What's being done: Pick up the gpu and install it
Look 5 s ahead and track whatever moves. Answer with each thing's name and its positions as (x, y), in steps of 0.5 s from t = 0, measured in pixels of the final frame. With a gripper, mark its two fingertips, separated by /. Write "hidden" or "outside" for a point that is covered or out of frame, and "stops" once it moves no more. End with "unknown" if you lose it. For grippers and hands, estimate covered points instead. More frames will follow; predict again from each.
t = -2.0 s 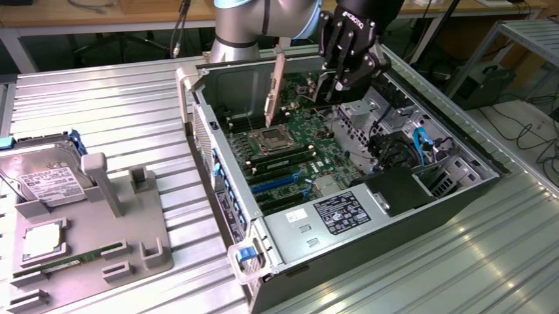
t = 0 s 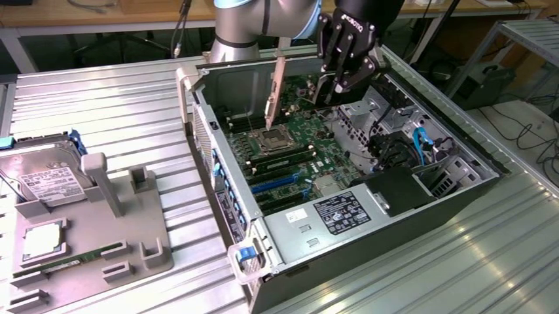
gripper: (325, 93)/(331, 101) (325, 94)/(331, 102) (325, 94)/(331, 102) (324, 95)/(330, 103) (324, 96)/(330, 104) (323, 98)/(329, 105) (323, 99)/(329, 107) (322, 101)/(328, 109) stops

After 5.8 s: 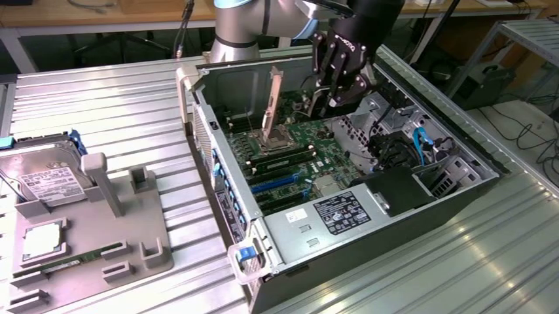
green graphics card: (314, 99) (313, 100) (313, 101) (312, 102) (312, 103) (310, 108) (307, 117) (301, 131) (296, 140) (294, 144) (291, 148)
gripper: (320, 106)/(326, 114) (320, 107)/(325, 115) (319, 108)/(325, 115) (319, 109)/(325, 116) (319, 109)/(325, 117) (318, 113)/(323, 121) (316, 119)/(321, 127) (306, 136)/(311, 143) (302, 139)/(307, 147) (300, 143)/(305, 151) (296, 147)/(301, 154)

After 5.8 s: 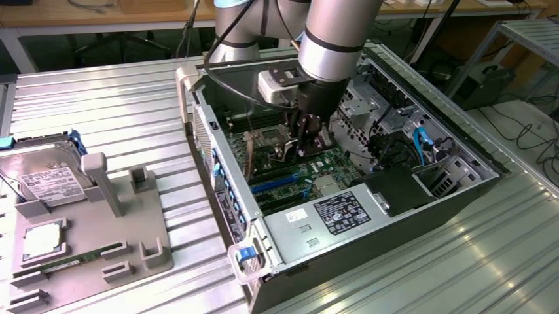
green graphics card: (287, 154) (284, 158) (282, 162) (279, 165) (278, 166) (277, 168) (277, 169) (276, 170) stops
gripper: (293, 152)/(298, 159) (290, 155)/(295, 162) (289, 159)/(293, 166) (286, 163)/(290, 170) (285, 165)/(289, 173) (283, 168)/(287, 175) (282, 169)/(286, 177) stops

